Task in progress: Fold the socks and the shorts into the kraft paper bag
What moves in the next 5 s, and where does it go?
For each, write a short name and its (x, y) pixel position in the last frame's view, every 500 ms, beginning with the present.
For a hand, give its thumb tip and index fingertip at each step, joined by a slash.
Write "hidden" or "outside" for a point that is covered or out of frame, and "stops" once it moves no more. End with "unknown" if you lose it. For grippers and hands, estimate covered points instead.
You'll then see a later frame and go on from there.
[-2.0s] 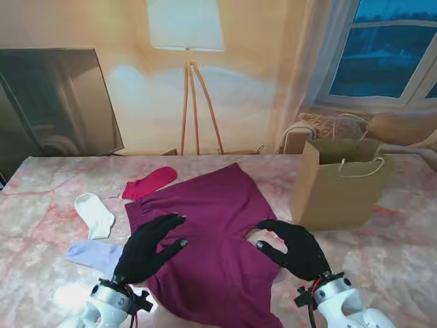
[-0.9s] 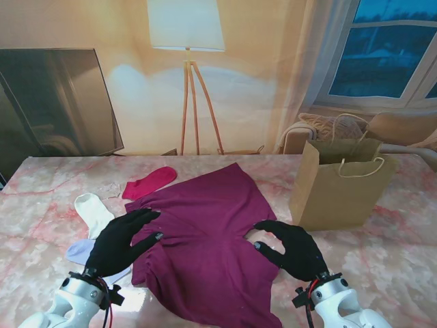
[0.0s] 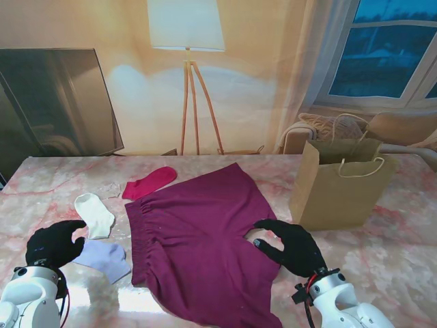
lavender sock: (102, 258) (102, 258) (102, 258) (102, 258) (102, 258) (104, 258) (98, 258) (92, 253) (104, 256) (108, 261) (106, 265)
left robot hand: (83, 238)/(85, 223) (72, 242)/(76, 230) (68, 247)/(68, 231) (70, 252)/(68, 236) (75, 255)/(72, 242) (80, 254)/(76, 245) (73, 249)/(71, 243) (68, 242)/(66, 236) (89, 254)/(87, 248) (102, 267)/(99, 259) (110, 265)/(99, 255)

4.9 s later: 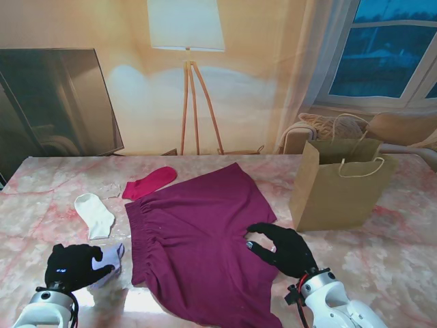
lavender sock: (106, 264) (106, 265) (106, 267) (112, 255) (118, 242) (165, 224) (207, 218) (223, 221) (228, 225) (232, 228) (238, 220)
left robot hand: (113, 267)/(100, 258) (96, 258)/(97, 238) (99, 269)/(96, 256) (104, 256)/(102, 245) (108, 243)/(108, 235) (155, 223)/(156, 216) (197, 214)/(198, 207) (214, 217)/(215, 209) (221, 219)/(222, 211) (226, 222)/(227, 213) (222, 224)/(223, 212)
right robot hand: (247, 243)/(247, 229) (247, 244)/(246, 229) (247, 244)/(246, 229) (245, 245)/(245, 227) (244, 246)/(244, 226) (244, 245)/(247, 213) (244, 244)/(249, 200) (238, 245)/(241, 199) (236, 242)/(233, 206) (234, 236)/(231, 211) (240, 222)/(240, 204)

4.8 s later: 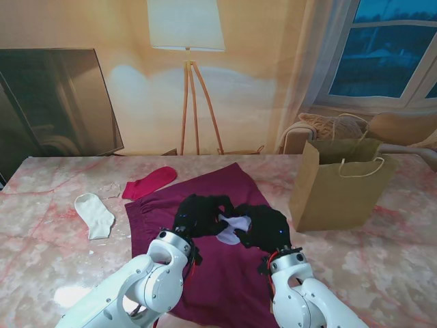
lavender sock: (234, 228) (245, 208) (257, 187) (276, 164) (315, 140) (343, 135) (337, 144) hidden hidden hidden hidden
left robot hand: (227, 223)/(229, 215) (214, 224)/(214, 209) (201, 225)/(200, 204) (190, 225)/(187, 200) (183, 224)/(181, 201) (180, 223)/(178, 200) (179, 224)/(176, 201) (178, 224)/(175, 202) (177, 224)/(175, 202) stops
right robot hand: (235, 231)/(235, 212) (249, 209)/(247, 192) (263, 186)/(260, 172) (283, 162)/(279, 150) (322, 138)/(319, 125) (350, 133)/(347, 121) (343, 142)/(343, 129) (329, 150)/(331, 135) (314, 157)/(316, 139) (298, 164)/(302, 143) (264, 199)/(266, 179)

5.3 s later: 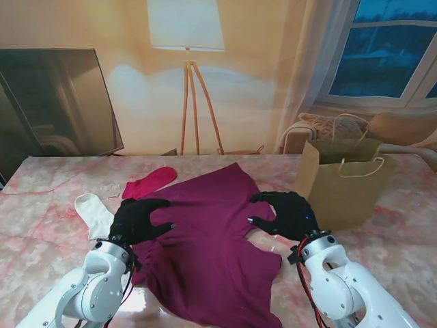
white sock: (95, 215) (95, 215) (95, 215) (94, 219) (92, 225) (103, 242) (109, 254) stops
left robot hand: (174, 225)/(170, 204) (145, 213)/(141, 195) (119, 208)/(113, 200) (119, 225)/(110, 219) (121, 238)/(106, 238) (129, 250)/(113, 254) (133, 258)/(120, 258) (108, 237)/(107, 227) (98, 232)/(100, 215) (100, 238)/(100, 218) (96, 233)/(95, 221)
right robot hand: (249, 219)/(250, 200) (244, 227)/(245, 208) (242, 230)/(242, 213) (241, 231)/(242, 214) (240, 229)/(241, 212) (240, 226)/(241, 210) (241, 224)/(242, 208) (242, 224)/(242, 208) stops

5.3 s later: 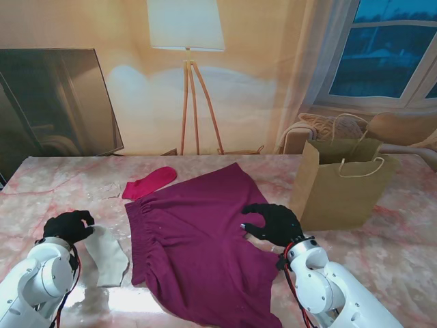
white sock: (107, 255) (104, 248) (105, 253) (104, 260) (105, 264) (106, 264) (106, 265) (114, 261) (149, 243) (184, 224) (213, 209)
left robot hand: (93, 230)/(92, 223) (91, 225)/(92, 218) (97, 240)/(99, 233) (99, 264)/(98, 255) (101, 269)/(98, 249) (103, 263)/(101, 242) (104, 262)/(102, 248) (110, 255)/(108, 245) (144, 238)/(143, 228) (178, 220)/(179, 211) (207, 207)/(209, 197)
right robot hand: (241, 225)/(242, 212) (241, 227)/(241, 212) (241, 228)/(242, 214) (241, 233)/(242, 217) (241, 235)/(241, 219) (240, 235)/(241, 219) (241, 235)/(242, 219) (241, 234)/(241, 218) (239, 234)/(241, 211) (238, 234)/(240, 204) (237, 233)/(239, 199)

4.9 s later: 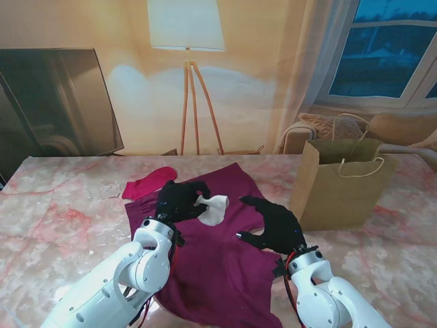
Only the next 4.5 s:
white sock: (212, 209) (222, 211) (233, 212) (238, 210) (252, 193) (285, 158) (323, 138) (339, 142) (334, 147) (332, 148)
left robot hand: (206, 206)/(207, 197) (216, 209)/(217, 198) (227, 211)/(229, 200) (227, 212)/(228, 197) (212, 213)/(209, 192) (189, 217)/(185, 197) (181, 219)/(176, 199) (180, 219)/(175, 199) stops
right robot hand: (237, 234)/(240, 199) (238, 226)/(236, 199) (238, 216)/(232, 198) (243, 208)/(238, 197) (258, 190)/(252, 182) (291, 155)/(285, 146) (328, 134)/(323, 126) (344, 137)/(338, 130) (339, 142)/(335, 133) (336, 145)/(334, 130)

